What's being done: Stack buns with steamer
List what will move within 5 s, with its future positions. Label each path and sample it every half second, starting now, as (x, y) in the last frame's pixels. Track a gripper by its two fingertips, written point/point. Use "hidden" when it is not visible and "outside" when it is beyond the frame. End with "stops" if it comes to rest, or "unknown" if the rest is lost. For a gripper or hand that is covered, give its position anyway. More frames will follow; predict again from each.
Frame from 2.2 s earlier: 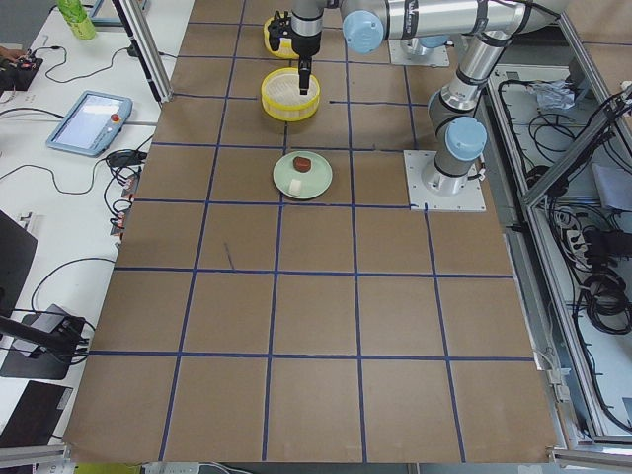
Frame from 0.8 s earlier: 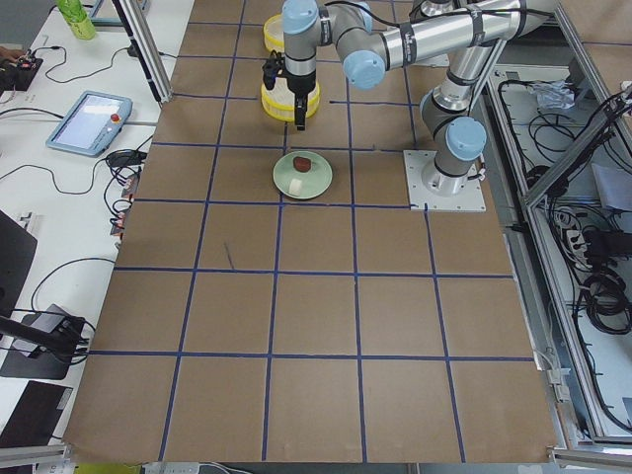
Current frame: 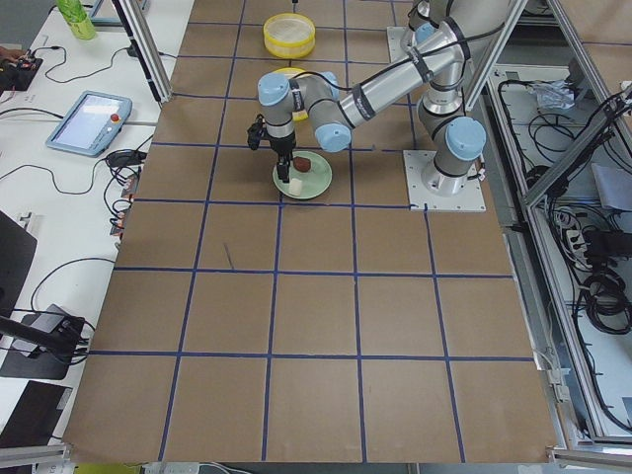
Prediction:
white bun: (295, 186) (295, 181) (295, 176) (295, 164) (293, 129) (291, 97) (291, 97) (291, 98) (291, 98) hidden hidden
yellow steamer tray: (289, 36) (289, 36) (289, 36) (289, 36) (289, 36) (288, 35) (288, 28) (288, 21) (288, 25) (288, 49) (289, 70)
robot's left gripper: (287, 183)/(291, 162) (292, 190)/(295, 174) (296, 183)/(296, 181) (293, 166)/(293, 165) (288, 121)/(288, 120) (289, 95)/(288, 93) (289, 94)/(286, 89) (286, 101)/(280, 82) (280, 136)/(279, 118) (294, 170)/(294, 152) (302, 173)/(302, 159)
robot's right gripper: (296, 4)/outside (289, 14)/(291, 2) (283, 17)/(284, 5) (285, 21)/(286, 10) (288, 25)/(289, 16) (289, 23)/(289, 22) (285, 8)/(285, 7) outside (289, 12)/(290, 11) (293, 45)/(294, 44) (296, 58)/(296, 56)

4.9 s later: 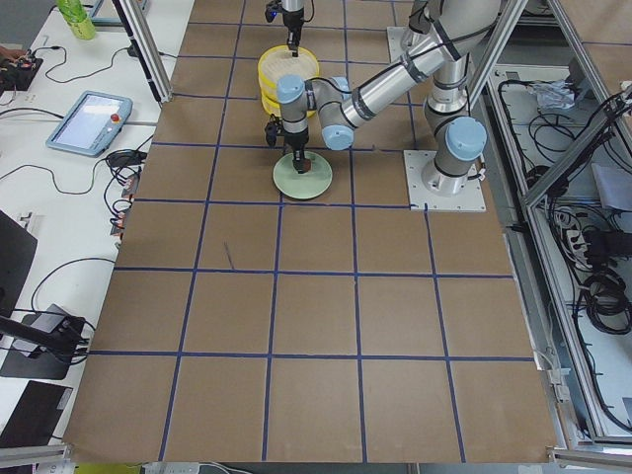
brown bun: (302, 164) (299, 165) (294, 139) (289, 111) (284, 92) (279, 85) (281, 78) (285, 72) (288, 66) (283, 65) (278, 64)
robot's left gripper: (302, 174)/(302, 158) (299, 168)/(299, 164) (290, 152)/(290, 150) (288, 115)/(288, 113) (284, 94)/(284, 92) (278, 88)/(279, 86) (280, 74)/(280, 72) (286, 66)/(286, 63) (290, 71)/(287, 54) (294, 70)/(289, 48) (289, 73)/(286, 52)
robot's right gripper: (295, 57)/(296, 55) (297, 61)/(298, 60) (296, 62)/(296, 61) (294, 63)/(295, 62) (294, 65)/(295, 62) (290, 59)/(294, 45) (295, 11)/outside outside stops

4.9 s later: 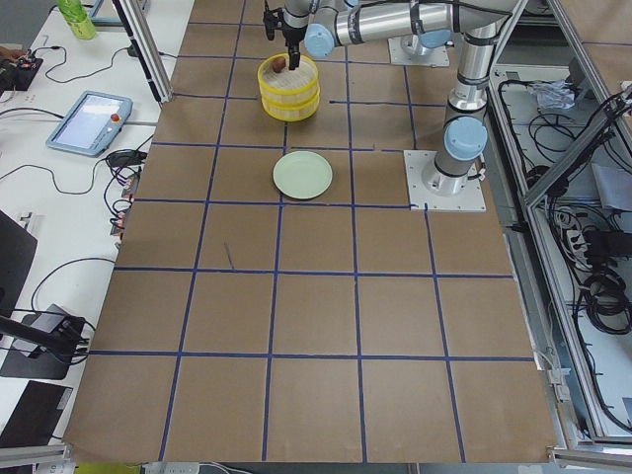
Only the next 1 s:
robot's left gripper: (292, 70)/(288, 49) (274, 89)/(274, 68) (272, 100)/(276, 80)

